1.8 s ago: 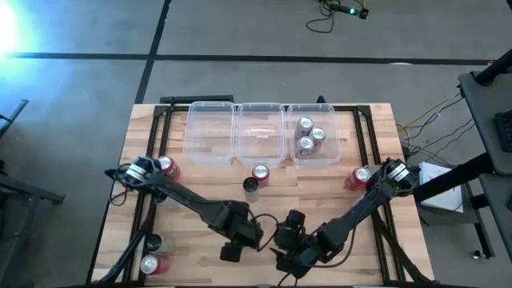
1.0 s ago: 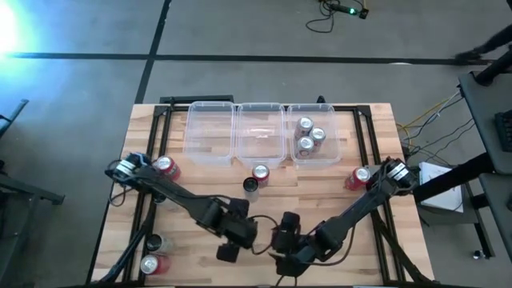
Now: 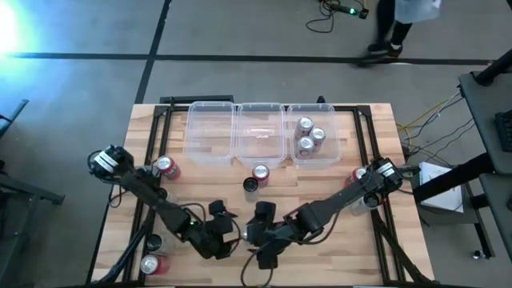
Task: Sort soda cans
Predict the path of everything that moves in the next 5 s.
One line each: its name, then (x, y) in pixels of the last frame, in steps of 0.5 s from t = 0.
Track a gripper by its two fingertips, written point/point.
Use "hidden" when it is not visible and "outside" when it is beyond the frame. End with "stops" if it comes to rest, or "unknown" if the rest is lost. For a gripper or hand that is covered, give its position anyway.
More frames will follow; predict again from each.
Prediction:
silver soda can: (248, 233) (249, 230) hidden hidden hidden hidden (318, 141) hidden hidden hidden hidden
robot's left gripper: (239, 217)/(242, 237) (250, 220)/(253, 239) (249, 221)/(252, 241) (248, 223)/(250, 243) (240, 228)/(239, 249) (251, 243)/(248, 264) (245, 228)/(241, 249) (244, 208)/(242, 230) (244, 207)/(243, 230) (244, 209)/(242, 232) (241, 213)/(238, 236)
robot's right gripper: (249, 248)/(248, 225) (254, 238)/(254, 216) (251, 238)/(251, 217) (251, 237)/(252, 219) (258, 230)/(258, 211) (300, 157)/(307, 141) (317, 144)/(326, 132) (317, 149)/(326, 138) (311, 150)/(323, 141) (309, 150)/(323, 142) (300, 143)/(312, 132)

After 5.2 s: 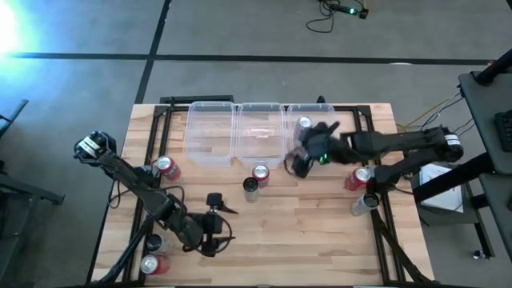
pale can with black top: (251, 190) (251, 190) (251, 190) (251, 190) hidden hidden hidden hidden hidden (256, 123) (256, 123)
robot's left gripper: (238, 213)/(236, 235) (235, 205)/(238, 225) (233, 202)/(236, 221) (229, 197)/(232, 216) (226, 196)/(229, 214) (224, 197)/(228, 215) (225, 198)/(229, 215) (227, 199)/(230, 217) (228, 200)/(232, 217) (228, 197)/(231, 217) (240, 196)/(244, 217)
robot's right gripper: (287, 154)/(297, 140) (262, 194)/(261, 172) (254, 196)/(247, 177) (253, 197)/(246, 179) (251, 194)/(247, 182) (242, 183)/(238, 169) (255, 127)/(258, 113) (254, 124)/(260, 113) (251, 124)/(258, 114) (251, 120)/(261, 106) (283, 180)/(290, 161)

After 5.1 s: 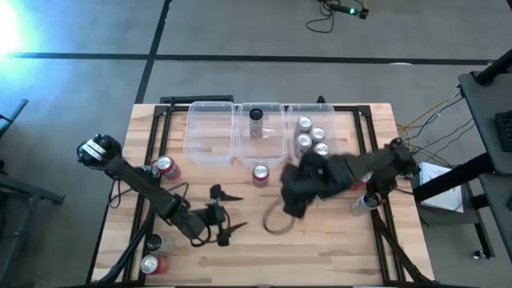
pale can with black top: (365, 204) hidden (365, 204) (365, 204) (360, 207) (355, 212) (329, 218) (269, 173) hidden hidden (267, 130)
robot's left gripper: (245, 201)/(248, 222) (267, 223)/(266, 245) (276, 226)/(274, 248) (273, 219)/(272, 240) (273, 218)/(272, 238) (273, 218)/(272, 238) (261, 217)/(259, 238) (244, 221)/(242, 244) (230, 213)/(229, 234) (225, 200)/(224, 222) (225, 202)/(223, 224)
robot's right gripper: (288, 193)/(296, 174) (328, 225)/(337, 205) (356, 213)/(363, 193) (369, 208)/(374, 188) (370, 210)/(375, 191) (366, 210)/(370, 198) (337, 221)/(339, 208) (281, 179)/(281, 163) (276, 133)/(277, 120) (274, 133)/(275, 121) (270, 132)/(272, 120)

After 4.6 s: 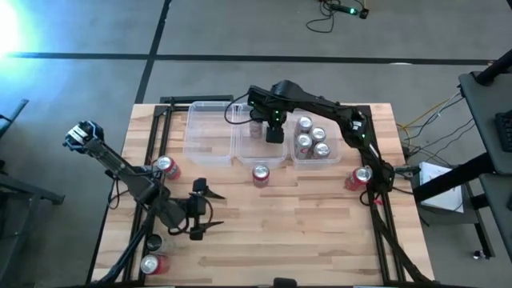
pale can with black top: hidden hidden hidden hidden (166, 198) (166, 198) (166, 198) (166, 198) (166, 197) (181, 183) (206, 162)
robot's left gripper: (225, 200)/(224, 221) (225, 203)/(224, 225) (222, 202)/(219, 224) (204, 189)/(204, 210) (169, 184)/(174, 203) (162, 179)/(165, 199) (158, 184)/(160, 204) (163, 187)/(164, 206) (164, 194)/(164, 206) (177, 185)/(176, 199) (194, 162)/(195, 177)
robot's right gripper: (274, 132)/(275, 121) (270, 133)/(271, 121) (269, 133)/(270, 120) (273, 131)/(275, 116) (274, 156)/(275, 143) (274, 185)/(275, 169) (268, 195)/(270, 174) (266, 194)/(267, 173) (266, 194)/(266, 172) (270, 193)/(270, 171) (276, 202)/(276, 180)

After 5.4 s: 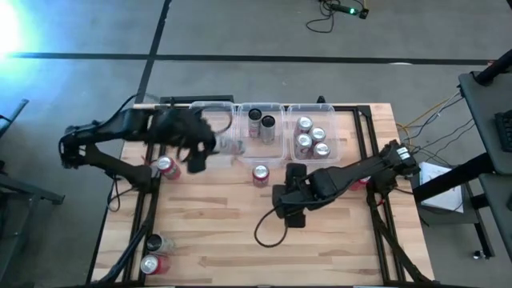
pale can with black top: (226, 146) (238, 141) (249, 136) (254, 136) stops
robot's left gripper: (218, 134)/(219, 148) (241, 120)/(241, 133) (248, 127)/(247, 138) (252, 130)/(252, 140) (253, 129)/(254, 142) (253, 130)/(254, 142) (252, 128)/(253, 142) (252, 120)/(254, 135) (237, 169)/(235, 187) (199, 200)/(198, 219) (174, 221)/(173, 241)
robot's right gripper: (285, 207)/(286, 185) (294, 207)/(296, 186) (292, 216)/(293, 194) (289, 218)/(290, 196) (291, 217)/(292, 196) (291, 218)/(293, 197) (292, 220)/(293, 199) (291, 220)/(292, 198) (283, 223)/(284, 201) (272, 228)/(273, 206) (266, 231)/(267, 208)

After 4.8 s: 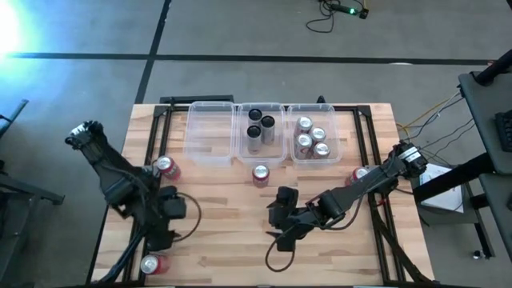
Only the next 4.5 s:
pale can with black top: (160, 244) (160, 244) (160, 244) (160, 244) (160, 244) (162, 243) (191, 211) (228, 172) (244, 155) (259, 139)
robot's left gripper: (183, 215)/(182, 235) (166, 231)/(166, 250) (152, 234)/(158, 252) (152, 236)/(160, 253) (151, 235)/(158, 253) (154, 232)/(157, 245) (185, 202)/(186, 217) (214, 163)/(215, 180) (234, 125)/(236, 140) (252, 126)/(253, 140)
robot's right gripper: (267, 231)/(268, 208) (265, 229)/(267, 207) (263, 226)/(265, 203) (261, 226)/(264, 204) (261, 226)/(264, 204) (263, 226)/(266, 203) (272, 221)/(274, 198) (284, 203)/(285, 178) (294, 193)/(296, 169) (298, 195)/(298, 172)

